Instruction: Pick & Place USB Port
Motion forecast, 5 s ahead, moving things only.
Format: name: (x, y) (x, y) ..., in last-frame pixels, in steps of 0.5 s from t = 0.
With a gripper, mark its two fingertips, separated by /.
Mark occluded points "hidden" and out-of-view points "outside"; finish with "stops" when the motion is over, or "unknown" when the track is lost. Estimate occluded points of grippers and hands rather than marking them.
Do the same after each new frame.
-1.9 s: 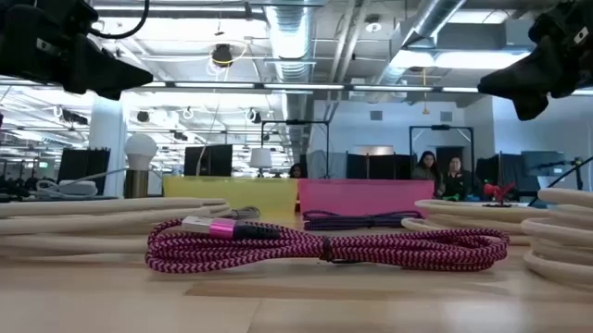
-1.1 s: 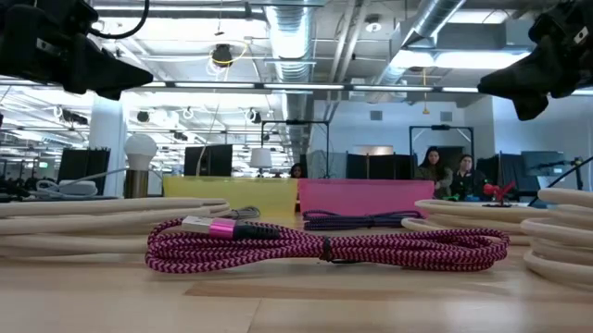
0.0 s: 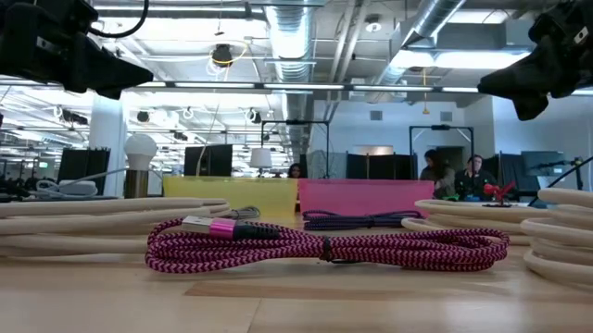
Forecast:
robot's left gripper: (153, 79)/(150, 78) (153, 78)/(151, 76) (153, 76)/(151, 75) (157, 48)/(154, 45) (156, 18)/(154, 13) (179, 14)/(179, 12) (211, 7)/(211, 6) outside stops
robot's right gripper: (483, 82)/(480, 86) (482, 82)/(480, 87) (482, 82)/(480, 87) (480, 65)/(478, 71) (480, 33)/(477, 40) (472, 29)/(469, 35) (440, 13)/(439, 18) (383, 10)/(384, 13) (346, 32)/(347, 35) (348, 77)/(346, 80) (366, 124)/(358, 131)

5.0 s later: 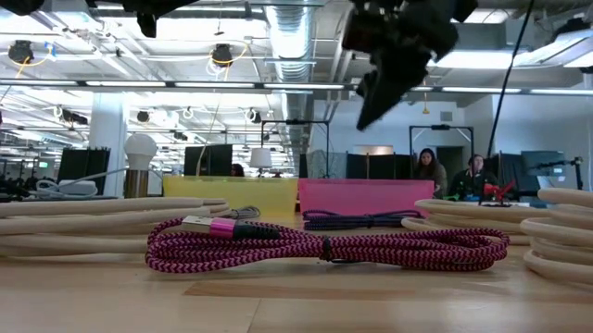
purple braided USB cable: (363, 220) (359, 219) (355, 218) (354, 194) (359, 135) (363, 76) (370, 66) (372, 104) (366, 150) (360, 178) hidden
robot's right gripper: (366, 124)/(358, 131) (386, 186)/(377, 189) (392, 222)/(384, 221) (379, 225)/(378, 225) (364, 186)/(364, 186) (360, 71)/(360, 71) (388, 65)/(388, 65) (384, 113)/(384, 113) (370, 151)/(370, 151) (366, 182)/(366, 182) (363, 186)/(364, 186)

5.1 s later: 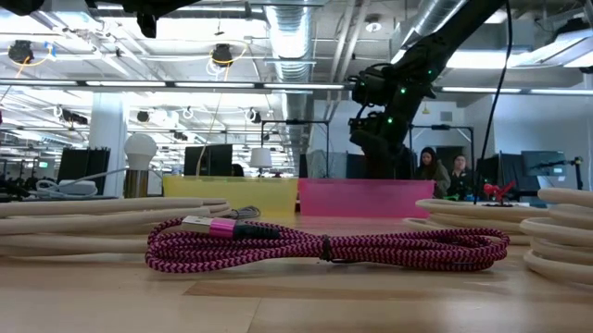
robot's right gripper: (363, 185)/(364, 185) (355, 171)/(357, 172) (336, 114)/(336, 114) (367, 58)/(367, 58) (390, 46)/(390, 46) (403, 61)/(403, 61) (456, 85)/(456, 85) (460, 83)/(460, 83) (474, 140)/(471, 147) (486, 201)/(483, 202) (491, 231)/(486, 226)

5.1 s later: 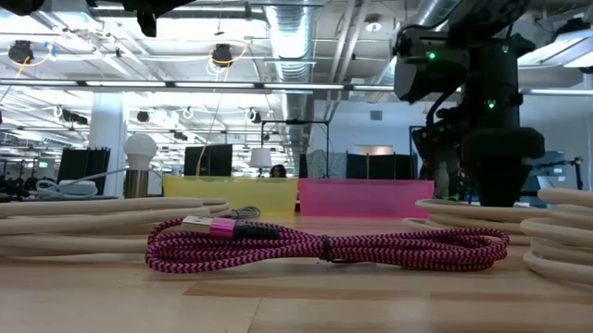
coiled beige cable: (484, 223) (487, 218) (459, 139) (413, 66) (386, 30) (362, 26) (331, 28) (322, 24) (294, 29) (275, 31) (259, 33)
robot's left gripper: outside outside outside outside outside (225, 13)/(225, 9) outside (253, 12)/outside (252, 6)/outside (252, 5)/outside outside
robot's right gripper: (492, 236)/(487, 231) (482, 224)/(482, 224) (446, 157)/(446, 157) (410, 81)/(410, 82) (395, 57)/(395, 58) (372, 56)/(373, 57) (347, 60)/(348, 61) (337, 53)/(337, 54) (315, 63)/(315, 64) (276, 55)/(277, 57) (271, 55)/(272, 56)

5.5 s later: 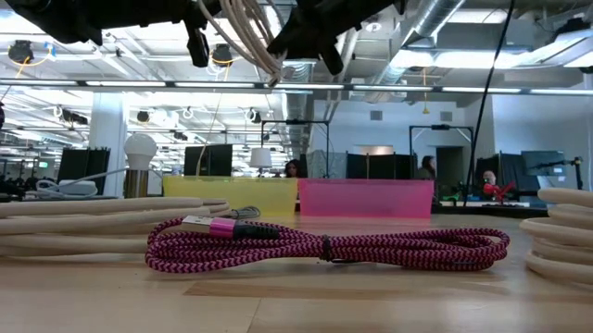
coiled beige cable: (243, 34) (243, 43) (238, 71) (222, 102) (212, 138) (218, 163) (217, 162) (216, 163) (216, 168) (242, 164) hidden
robot's left gripper: outside (251, 0)/outside (249, 47)/(249, 46) (230, 83)/(230, 82) (228, 121)/(228, 120) (235, 141)/(235, 140) (234, 138)/(236, 135) (232, 140)/(238, 133) (229, 151)/(239, 142) (238, 125)/(244, 121) (247, 120)/(252, 114)
robot's right gripper: (268, 50)/(271, 55) (299, 11)/(304, 27) outside outside/(392, 2) (405, 21)/(410, 30) (411, 25)/(416, 33) (411, 25)/(416, 33) (411, 24)/(416, 33) (411, 25)/(416, 33) (414, 28)/(419, 36) (415, 30)/(420, 38)

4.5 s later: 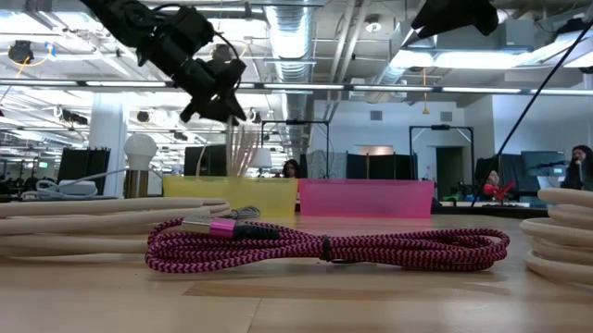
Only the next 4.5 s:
robot's left gripper: (238, 125)/(244, 121) (247, 120)/(252, 114) (276, 76)/(278, 67) (280, 18)/(280, 6) outside outside stops
robot's right gripper: (414, 28)/(419, 36) (415, 30)/(420, 38) (415, 30)/(420, 38) (423, 19)/(427, 29) (535, 31)/(545, 41) outside outside outside outside outside

